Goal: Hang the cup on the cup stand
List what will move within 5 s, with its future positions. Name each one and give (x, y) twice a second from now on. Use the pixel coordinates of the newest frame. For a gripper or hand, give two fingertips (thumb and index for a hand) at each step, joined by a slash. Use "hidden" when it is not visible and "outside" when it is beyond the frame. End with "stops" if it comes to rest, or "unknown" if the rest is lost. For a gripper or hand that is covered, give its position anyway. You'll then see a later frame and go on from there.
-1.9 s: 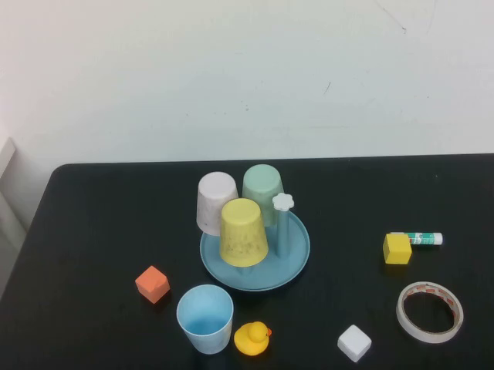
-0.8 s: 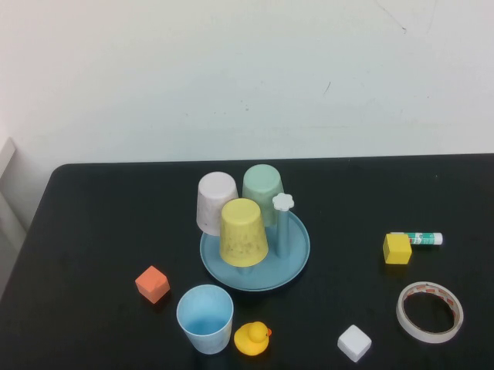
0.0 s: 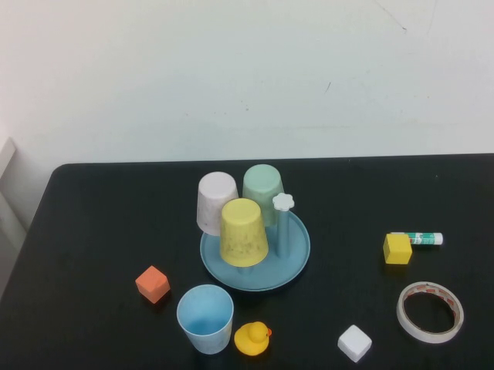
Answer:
light blue cup: (205, 319) (205, 319) (205, 319) (205, 319) (205, 319) (206, 320) (209, 328) (178, 275) (131, 223) (90, 201) (37, 216)
robot's left gripper: outside outside outside outside outside outside outside outside outside (18, 252)/outside (17, 253)/outside
robot's right gripper: outside outside outside (354, 312)/(354, 312) (222, 311)/(239, 295) (214, 309)/(239, 296) (225, 325)/(233, 321) (204, 288)/(205, 287) (158, 148)/(160, 147) (127, 125)/(128, 124) (48, 177)/(49, 175)

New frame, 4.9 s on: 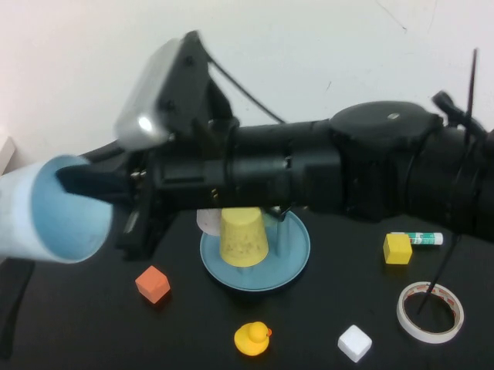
light blue cup: (43, 210) (11, 242) (12, 260) (73, 182) (133, 104) (261, 148) (291, 174) (289, 188) (288, 205) (288, 219) (288, 220)
robot's left gripper: (20, 253)/outside (6, 249)/outside outside outside (135, 69)/(169, 71) (280, 131)/(310, 146) (296, 153)/(323, 169) (298, 160)/(322, 181) (297, 176)/(320, 198) (296, 134)/(322, 164) outside
robot's right gripper: (63, 175)/(64, 174) (1, 203)/(2, 200) outside/(13, 210) (194, 238)/(201, 203) (371, 241)/(371, 240) (438, 287)/(438, 286) (441, 284)/(442, 283) (443, 283)/(443, 282) (443, 282)/(443, 282) (456, 270)/(457, 270) outside

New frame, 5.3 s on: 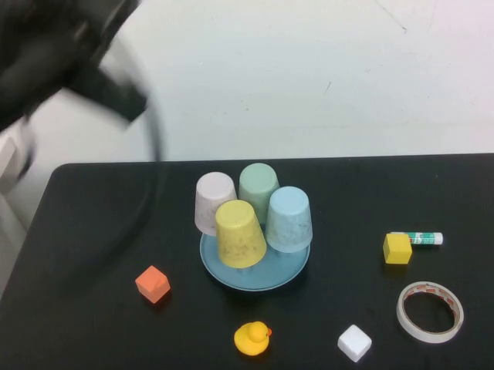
robot's left gripper: outside (32, 179)/(32, 179) (27, 226)/(27, 227) outside outside outside outside outside outside stops

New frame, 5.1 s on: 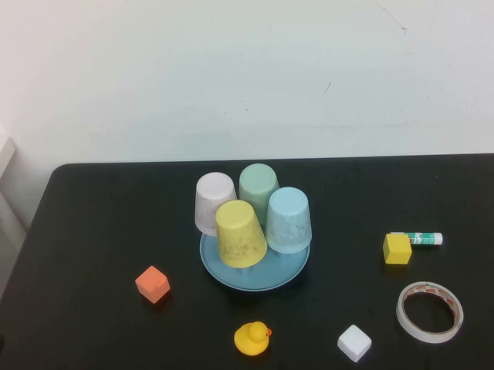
robot's left gripper: outside outside outside outside outside outside outside outside outside outside (11, 352)/(11, 352)

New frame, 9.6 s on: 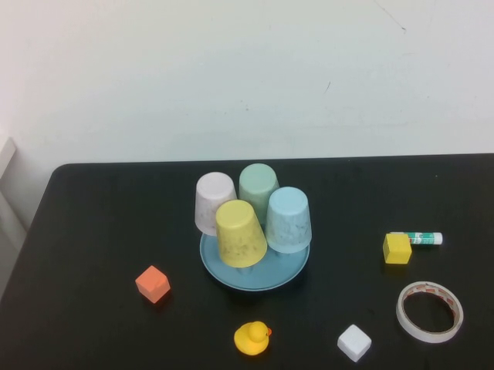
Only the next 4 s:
light blue cup: (289, 220) (289, 220) (289, 220) (289, 220) (289, 220) (293, 221) (305, 223) (312, 223) (314, 224)
blue cup stand with pegs: (255, 246) (255, 246) (255, 246) (255, 246) (255, 246) (259, 249) (270, 258) (279, 267) (284, 274)
yellow cup: (241, 234) (241, 234) (241, 234) (241, 234) (241, 234) (249, 239) (268, 250) (288, 259) (302, 264)
pale pink cup: (216, 204) (216, 204) (216, 204) (216, 204) (216, 204) (220, 210) (230, 225) (242, 242) (251, 256)
mint green cup: (259, 194) (259, 194) (259, 194) (259, 194) (259, 194) (261, 197) (267, 204) (268, 213) (267, 221)
human hand: outside outside outside outside outside outside (327, 269)/(312, 274) (330, 265)/(316, 269) (306, 245)/(290, 253)

